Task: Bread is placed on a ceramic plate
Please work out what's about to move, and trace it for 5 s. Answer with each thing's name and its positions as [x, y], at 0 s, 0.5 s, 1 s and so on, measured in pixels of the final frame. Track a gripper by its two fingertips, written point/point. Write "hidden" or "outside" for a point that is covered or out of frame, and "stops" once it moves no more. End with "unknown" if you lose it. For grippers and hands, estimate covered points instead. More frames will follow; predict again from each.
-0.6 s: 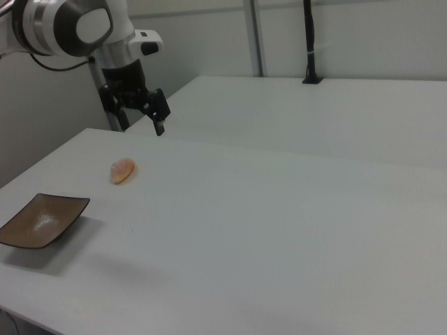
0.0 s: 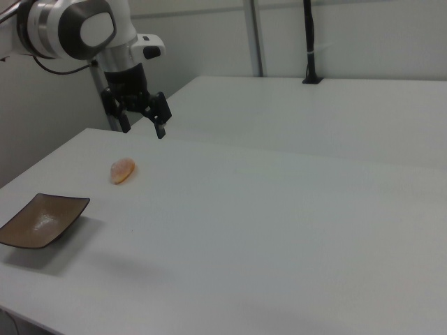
bread roll: [123, 171] [123, 171] [123, 171] [123, 171] [123, 171] [123, 171] [123, 171] [123, 171] [123, 171] [123, 170] [123, 157]
gripper: [161, 136]/[129, 132] [162, 140]/[130, 135] [154, 132]/[123, 129] [140, 115]/[114, 110] [136, 121]/[111, 116] [138, 136]/[116, 130] [135, 152]/[113, 147] [130, 164]/[107, 160] [132, 169]/[109, 167] [130, 171]/[113, 171] [127, 168]/[117, 167]

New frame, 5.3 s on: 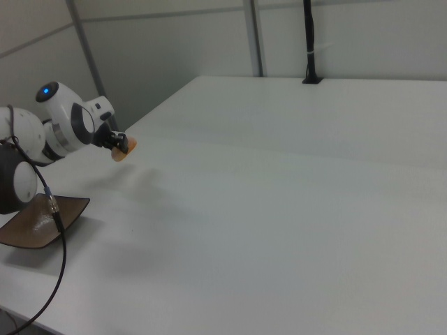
bread roll: [124, 149] [110, 126] [84, 142] [54, 172] [27, 200] [31, 210] [35, 216] [39, 222] stops
gripper: [126, 150]/[117, 150] [116, 127]/[106, 126] [80, 129]/[68, 127] [40, 167]/[28, 164] [29, 203]/[16, 200] [32, 214]/[19, 211] [43, 221]/[24, 216] [44, 215]/[18, 208] [48, 168]/[23, 160] [84, 139]/[62, 129] [127, 136]/[105, 123]

